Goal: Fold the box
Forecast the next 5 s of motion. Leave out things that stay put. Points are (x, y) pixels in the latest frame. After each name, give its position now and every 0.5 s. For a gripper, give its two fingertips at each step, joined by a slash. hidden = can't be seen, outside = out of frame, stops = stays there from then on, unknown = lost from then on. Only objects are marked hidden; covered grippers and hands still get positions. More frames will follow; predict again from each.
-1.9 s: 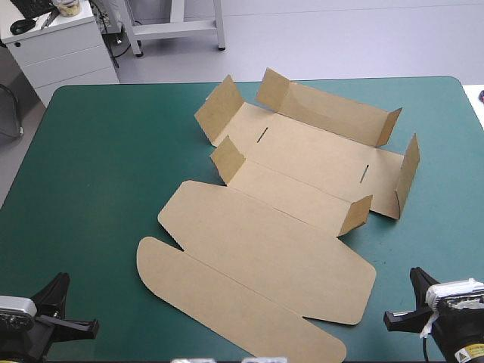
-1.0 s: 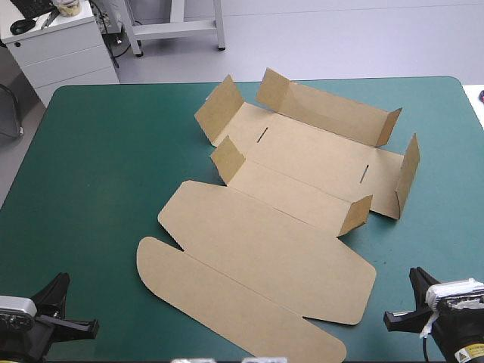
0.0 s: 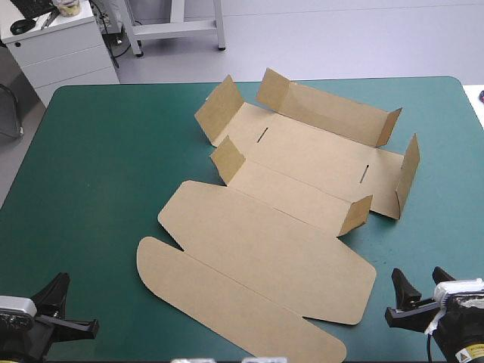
brown cardboard box: (281, 216) (281, 216) (281, 216) (281, 216) (282, 217) (279, 221) (268, 228) (279, 243) (272, 244) (264, 239) (263, 239)
right gripper: (396, 269)/(437, 268) (389, 250)/(412, 234) (365, 219)/(382, 201) (350, 209)/(366, 194) (355, 217)/(362, 209) (353, 212)/(357, 209) (331, 191)/(336, 189) (313, 178)/(317, 175) (285, 167)/(287, 164) (271, 161)/(272, 156) (286, 163)/(296, 156)

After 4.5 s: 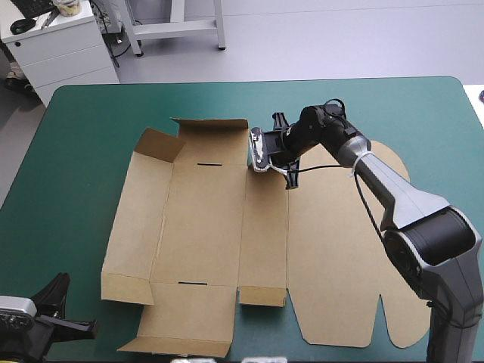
brown cardboard box: (263, 238) (263, 239) (263, 239) (263, 240) (263, 240) (263, 240) (263, 240) (265, 240) (266, 240) (265, 240) (242, 228)
left gripper: (60, 273)/(67, 274) (54, 273)/(74, 274) (48, 272)/(80, 275) (44, 272)/(85, 275) (57, 239)/(96, 242) (86, 217)/(112, 220) (111, 227)/(123, 241) (123, 236)/(132, 247) (135, 246)/(141, 253) (137, 247)/(143, 254) (114, 210)/(117, 216)
right gripper: (271, 160)/(271, 156) (287, 164)/(297, 156) (302, 167)/(323, 156) (323, 179)/(353, 167) (350, 205)/(385, 197) (366, 231)/(402, 224) stops

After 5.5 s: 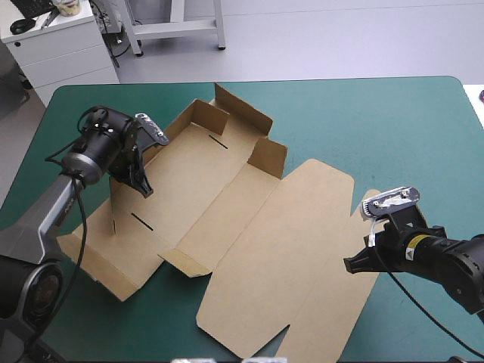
brown cardboard box: (232, 226) (252, 232) (252, 241) (251, 248) (251, 251) stops
left gripper: (126, 177)/(129, 181) (160, 175)/(163, 177) (181, 175)/(182, 180) (194, 177)/(194, 183) (195, 182)/(195, 188) (195, 186)/(195, 192) (195, 186)/(195, 192) (195, 185)/(195, 191) (197, 182)/(197, 188) stops
right gripper: (369, 237)/(405, 229) (369, 237)/(405, 229) (370, 238)/(406, 230) (369, 235)/(400, 227) (366, 225)/(385, 219) (364, 205)/(372, 199) (363, 134)/(369, 130) (358, 118)/(363, 114) (361, 127)/(366, 124) (360, 145)/(364, 141) (357, 163)/(362, 160)

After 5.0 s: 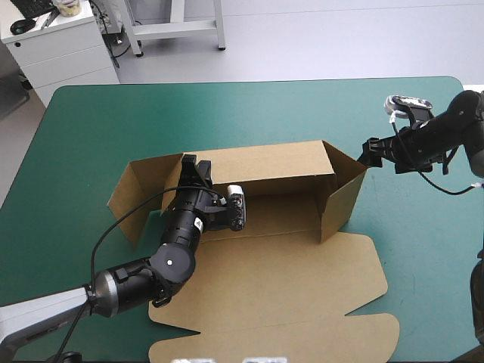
brown cardboard box: (253, 254) (252, 254) (253, 253) (253, 253) (253, 252) (253, 252) (257, 251) (266, 246) (269, 239) (272, 231) (273, 228)
left gripper: (200, 182)/(200, 188) (200, 182)/(200, 188) (200, 182)/(200, 188) (200, 182)/(200, 188) (200, 182)/(200, 188) (201, 183)/(201, 189) (202, 179)/(202, 193) (202, 166)/(203, 204) (185, 150)/(198, 186) (169, 133)/(193, 169) (122, 123)/(138, 138)
right gripper: (357, 163)/(361, 160) (346, 196)/(349, 190) (329, 208)/(329, 201) (312, 212)/(311, 204) (301, 203)/(322, 195) (300, 196)/(329, 188) (312, 191)/(331, 185) (324, 187)/(332, 185) (325, 178)/(332, 176) (325, 169)/(333, 167) (325, 166)/(333, 163)

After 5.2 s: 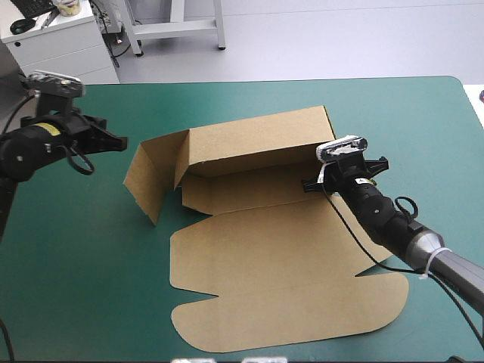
brown cardboard box: (273, 228) (265, 234) (249, 225) (267, 231) (274, 242) (276, 251) (271, 251) (271, 251) (271, 251) (271, 251) (278, 248)
left gripper: (97, 121)/(104, 124) (72, 167)/(77, 172) (77, 182)/(82, 187) (78, 182)/(83, 187) (78, 182)/(83, 188) (78, 183)/(83, 188) (76, 183)/(81, 188) (76, 183)/(81, 188) (76, 183)/(81, 188) (77, 187)/(82, 192) (77, 187)/(81, 193)
right gripper: (325, 166)/(333, 163) (319, 171)/(326, 169) (309, 151)/(315, 146) (327, 150)/(334, 148) (331, 163)/(338, 162) (327, 174)/(338, 173) (318, 163)/(353, 161) (325, 153)/(363, 152) (319, 170)/(359, 172) (317, 184)/(356, 186) (329, 180)/(354, 181)

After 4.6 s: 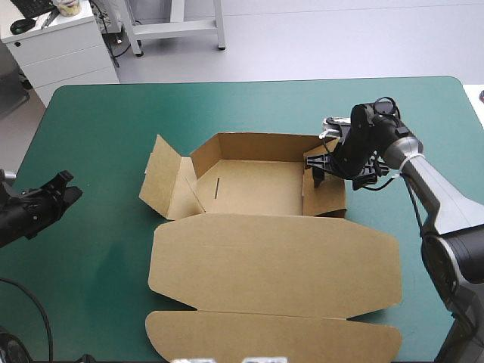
brown cardboard box: (271, 251) (279, 247) (290, 239) (284, 222) (265, 221) (263, 223) (271, 221) (272, 220) (258, 222) (243, 223) (240, 223)
left gripper: (77, 188)/(82, 193) (77, 187)/(81, 192) (76, 187)/(81, 192) (81, 189)/(85, 195) (101, 195)/(104, 201) (132, 193)/(133, 199) (168, 173)/(169, 180) (184, 164)/(185, 172) (181, 161)/(183, 169) (179, 157)/(180, 165) (181, 155)/(182, 163)
right gripper: (316, 186)/(355, 188) (332, 179)/(354, 179) (352, 167)/(359, 166) (362, 150)/(370, 147) (343, 145)/(350, 143) (325, 143)/(333, 141) (324, 141)/(331, 138) (322, 140)/(329, 137) (305, 141)/(312, 138) (288, 142)/(296, 140) (285, 141)/(292, 139)

